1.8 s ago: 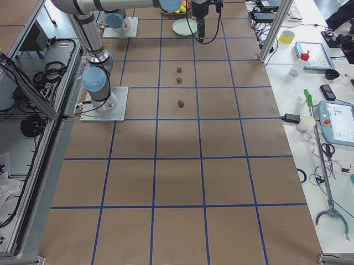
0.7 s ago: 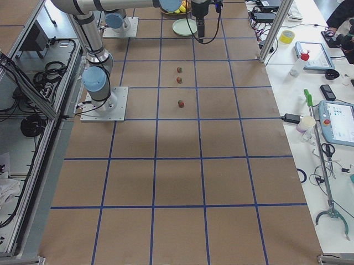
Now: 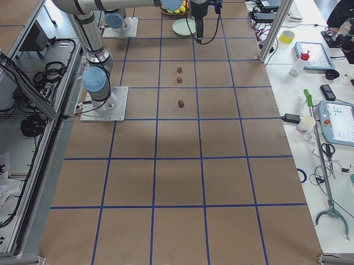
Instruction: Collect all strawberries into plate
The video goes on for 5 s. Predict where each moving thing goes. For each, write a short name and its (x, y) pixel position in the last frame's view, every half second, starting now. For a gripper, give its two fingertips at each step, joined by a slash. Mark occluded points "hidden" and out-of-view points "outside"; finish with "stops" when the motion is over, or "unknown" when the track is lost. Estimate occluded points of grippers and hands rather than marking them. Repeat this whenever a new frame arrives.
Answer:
red strawberry: (179, 70) (179, 70) (179, 70) (179, 70) (179, 70) (179, 70) (179, 70) (180, 68) (181, 61) hidden hidden
robot's right gripper: (198, 32)/(199, 43) (197, 35)/(198, 45) (194, 39)/(193, 49) (184, 51)/(183, 60) (178, 62)/(176, 71) (178, 66)/(177, 73) (180, 67)/(179, 73) (180, 68)/(180, 72) (181, 53)/(181, 57) (179, 48)/(178, 51) (181, 44)/(177, 52)

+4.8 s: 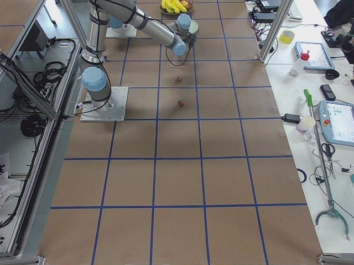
robot's right gripper: (179, 46)/(177, 52) (183, 45)/(180, 55) (185, 61)/(183, 69) (178, 74)/(176, 83) (176, 74)/(175, 83) (178, 75)/(177, 83) (178, 78)/(178, 81) (180, 62)/(179, 66) (178, 48)/(176, 51) (179, 44)/(174, 52) (185, 45)/(180, 54)

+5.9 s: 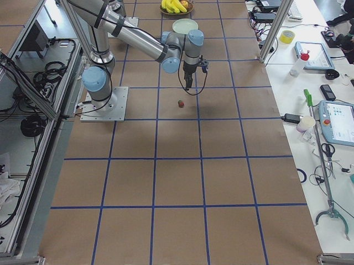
red strawberry: (181, 104) (181, 104) (181, 101) (181, 94) (181, 86) hidden hidden hidden hidden (181, 50) (181, 50)
robot's right gripper: (186, 79)/(187, 89) (179, 94)/(181, 105) (178, 98)/(180, 107) (180, 101)/(181, 105) (181, 92)/(181, 96) (183, 62)/(181, 66) (186, 44)/(185, 47) (184, 42)/(182, 45) (183, 42)/(180, 49) (186, 35)/(182, 46) (197, 28)/(195, 38)

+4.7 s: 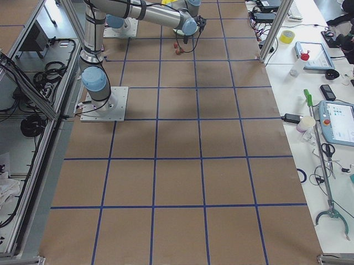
robot's left gripper: outside/(182, 1) outside/(182, 1) outside/(183, 2) (187, 10)/(188, 16) (186, 28)/(186, 33) (184, 38)/(183, 42) (183, 42)/(181, 47) (181, 46)/(178, 51) (181, 48)/(178, 52) (182, 50)/(181, 51) (186, 44)/(185, 46)
robot's right gripper: (189, 33)/(185, 44) (198, 26)/(196, 37) (190, 24)/(190, 35) (197, 24)/(198, 34) (196, 25)/(198, 35) stops

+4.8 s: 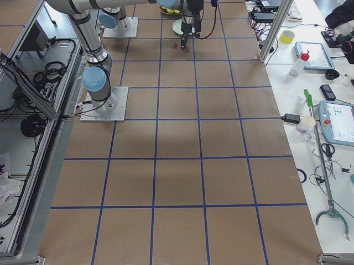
red strawberry: (183, 49) hidden hidden hidden hidden (189, 23) (189, 23) (189, 23) (189, 23) hidden hidden
robot's left gripper: (184, 48)/(183, 49) (190, 34)/(190, 36) (194, 20)/(194, 23) (190, 19)/(190, 21) (190, 20)/(190, 22) (194, 14)/(193, 20) (196, 20)/(197, 26) (196, 31)/(199, 37) (192, 41)/(194, 46) (190, 44)/(192, 49) (187, 46)/(189, 50)

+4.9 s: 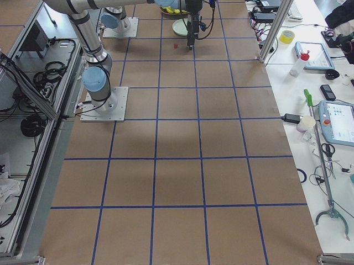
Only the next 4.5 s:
red strawberry: (188, 50) (189, 49) hidden hidden hidden hidden (184, 24) hidden hidden hidden
robot's left gripper: (188, 46)/(189, 50) (189, 48)/(189, 50) (195, 37)/(196, 39) (195, 19)/(196, 22) (187, 20)/(187, 23) (183, 20)/(184, 24) (186, 20)/(190, 25) (183, 31)/(189, 36) (179, 38)/(183, 44) (175, 41)/(179, 47)

